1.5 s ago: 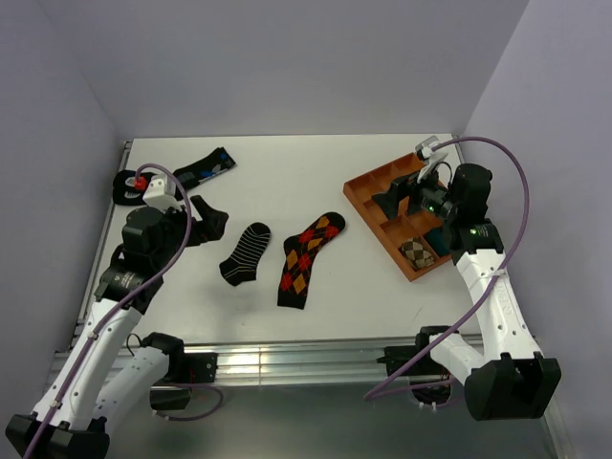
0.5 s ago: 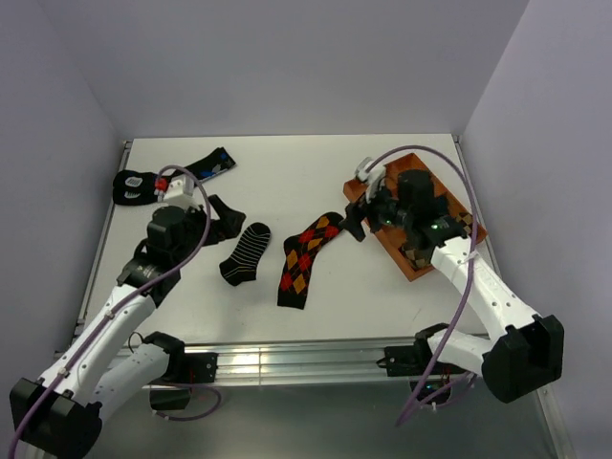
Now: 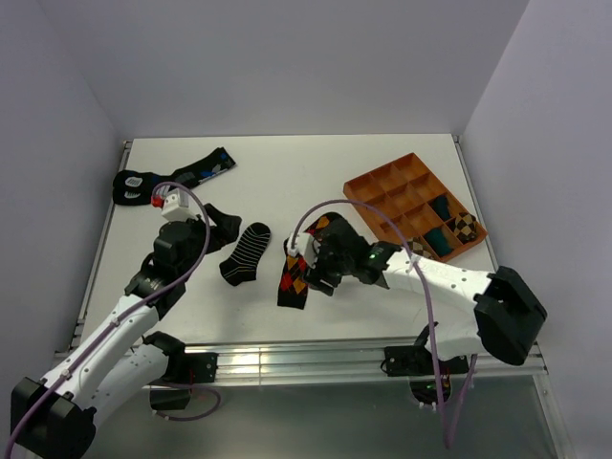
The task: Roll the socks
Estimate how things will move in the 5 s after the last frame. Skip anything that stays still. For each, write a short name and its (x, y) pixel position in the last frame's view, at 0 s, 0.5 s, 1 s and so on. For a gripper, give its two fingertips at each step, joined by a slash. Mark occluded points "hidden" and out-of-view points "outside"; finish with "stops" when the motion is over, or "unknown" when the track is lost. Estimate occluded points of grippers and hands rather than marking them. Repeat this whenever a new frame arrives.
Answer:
robot's left gripper: (216, 226)/(238, 217) (209, 209)/(229, 199) (202, 207)/(221, 196) (205, 212)/(225, 202) (207, 215)/(227, 205) (209, 216)/(228, 206) (215, 227)/(233, 218) (228, 243)/(237, 240) (259, 255)/(265, 258) (283, 270)/(294, 279) (292, 278)/(301, 290)
robot's right gripper: (311, 286)/(316, 265) (295, 306)/(297, 292) (290, 312)/(290, 302) (289, 308)/(290, 299) (288, 303)/(290, 291) (291, 305)/(293, 292) (290, 302)/(290, 300) (297, 292)/(297, 290) (303, 302)/(303, 302) (302, 295)/(302, 295) (302, 294)/(301, 294)

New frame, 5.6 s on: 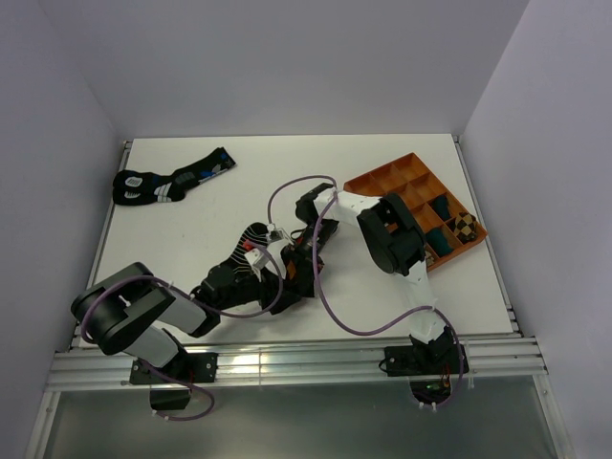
robot's left gripper: (292, 285)/(301, 296) (293, 286)/(300, 295) (299, 288)/(299, 288) (299, 289)/(299, 289) (301, 289)/(301, 289) (305, 290)/(306, 290) (310, 294)/(310, 294) (308, 295)/(308, 294) stops
robot's right gripper: (301, 293)/(301, 293) (301, 292)/(301, 292) (302, 292)/(302, 292) (304, 294)/(304, 291) (312, 277)/(315, 270) (323, 266)/(326, 259) (322, 276)/(324, 267) (323, 307)/(321, 293) (316, 312)/(312, 299) (312, 306)/(309, 296) (309, 299)/(308, 297)

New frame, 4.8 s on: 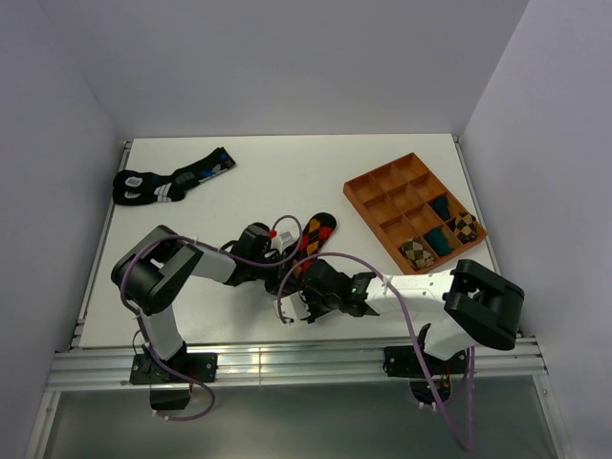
red and orange argyle sock: (309, 255) (309, 257) (311, 258) (313, 260) (314, 261) (315, 263) (317, 263) (318, 263) (319, 265) stops
robot's left gripper: (304, 296)/(305, 296) (300, 293)/(302, 292) (294, 285)/(297, 284) (300, 283)/(308, 285) (311, 285)/(320, 291) (316, 291)/(321, 295) (321, 295)/(321, 295) (319, 295)/(319, 295) (318, 298)/(318, 298) stops
robot's right gripper: (309, 300)/(308, 295) (311, 296)/(311, 294) (318, 292)/(317, 291) (321, 295)/(321, 295) (322, 295)/(322, 294) (322, 294)/(322, 293) (323, 293)/(325, 289) (333, 273)/(337, 265) (338, 290)/(339, 274) (326, 302)/(324, 284) (325, 313)/(321, 297)

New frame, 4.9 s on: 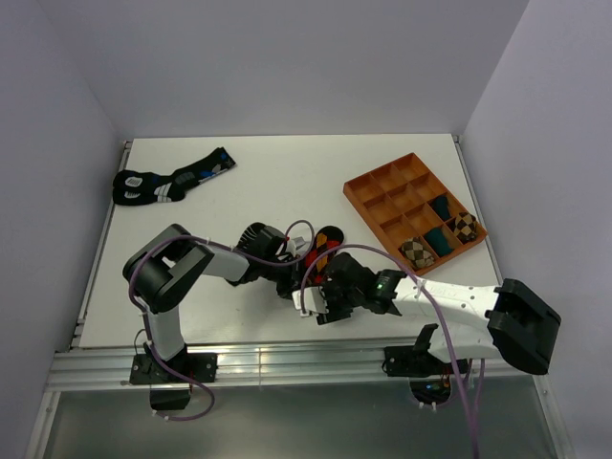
red and orange argyle sock: (319, 269) (319, 269) (321, 270) (322, 270) (323, 271) (322, 273) (323, 273) (323, 273) (324, 274) (326, 280) (329, 283)
robot's left gripper: (316, 301)/(316, 301) (316, 301)/(316, 301) (308, 301)/(312, 298) (307, 295)/(311, 292) (301, 295)/(310, 295) (301, 291)/(310, 295) (315, 286)/(325, 294) (315, 292)/(325, 301) (323, 297)/(324, 298) (325, 307)/(325, 307) (328, 308)/(328, 308)
robot's right gripper: (324, 313)/(320, 297) (323, 306)/(321, 299) (324, 306)/(323, 302) (330, 302)/(329, 299) (329, 303)/(329, 301) (327, 302)/(327, 301) (327, 302)/(327, 300) (326, 301)/(327, 300) (327, 301)/(328, 300) (325, 287)/(327, 281) (341, 283)/(343, 272)

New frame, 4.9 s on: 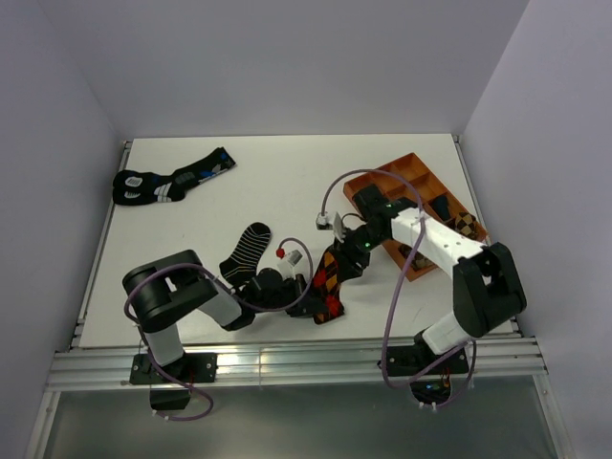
robot's left gripper: (327, 309)/(327, 309) (324, 306)/(324, 306) (322, 305)/(322, 305) (321, 305)/(321, 305) (312, 300)/(315, 298) (297, 296)/(301, 295) (293, 295)/(304, 298) (304, 291)/(317, 300) (317, 301)/(318, 301) (323, 301)/(323, 301) (328, 302)/(328, 302)
robot's right gripper: (338, 280)/(341, 269) (348, 307)/(346, 289) (335, 317)/(330, 297) (329, 314)/(326, 304) (327, 304)/(326, 300) (328, 306)/(327, 303) (326, 302)/(326, 300) (326, 301)/(326, 300) (327, 301)/(328, 299) (330, 287)/(332, 278) (339, 275)/(343, 264)

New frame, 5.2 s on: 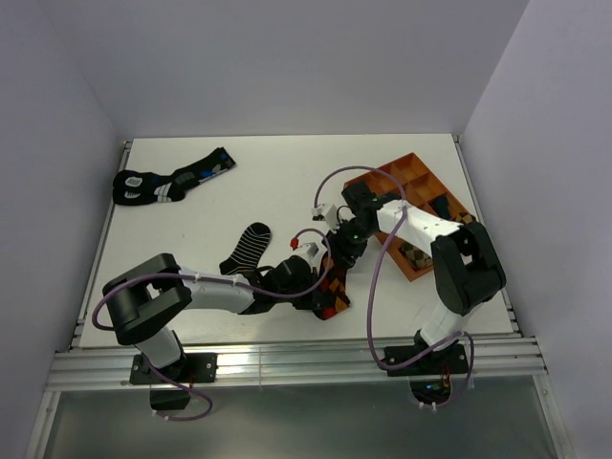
red and orange argyle sock: (333, 283) (334, 283) (335, 284) (338, 286) (338, 289) (339, 294) stops
robot's left gripper: (328, 304)/(328, 304) (329, 305)/(329, 305) (331, 307)/(331, 307) (338, 308)/(338, 308) (337, 311)/(337, 311) (335, 318)/(335, 318) stops
robot's right gripper: (338, 269)/(345, 257) (336, 261)/(346, 248) (339, 256)/(340, 255) (330, 252)/(331, 252) (328, 254)/(334, 245) (334, 241)/(344, 228) (351, 246)/(358, 234) (346, 264)/(352, 254) (335, 263)/(341, 255) (337, 251)/(338, 249) (336, 257)/(341, 250)

